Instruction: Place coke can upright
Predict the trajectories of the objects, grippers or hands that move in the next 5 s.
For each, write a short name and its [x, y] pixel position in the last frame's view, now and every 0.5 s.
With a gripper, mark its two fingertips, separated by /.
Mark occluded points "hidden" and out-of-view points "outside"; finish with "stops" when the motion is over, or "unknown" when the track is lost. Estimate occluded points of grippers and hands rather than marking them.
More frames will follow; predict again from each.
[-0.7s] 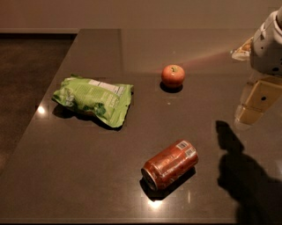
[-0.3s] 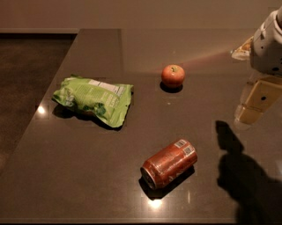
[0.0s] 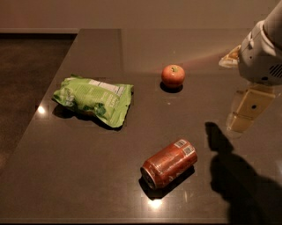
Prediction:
red coke can: [169, 164] [170, 165] [171, 165] [171, 166] [171, 166] [170, 166] [171, 162] [172, 151] [171, 136] [168, 124] [165, 121]
robot gripper: [220, 63]/[233, 136] [191, 83]/[216, 158] [171, 101]/[205, 177] [155, 119]/[198, 195] [139, 136]/[191, 213] [141, 153]/[173, 202] [146, 153]/[165, 187] [148, 140]/[163, 172] [151, 121]/[159, 152] [152, 105]/[155, 135] [156, 99]/[154, 128]

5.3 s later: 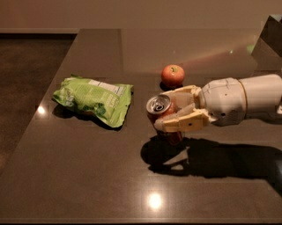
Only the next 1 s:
robot gripper: [159, 97]/[156, 125] [163, 96]/[158, 125] [166, 97]/[159, 124]

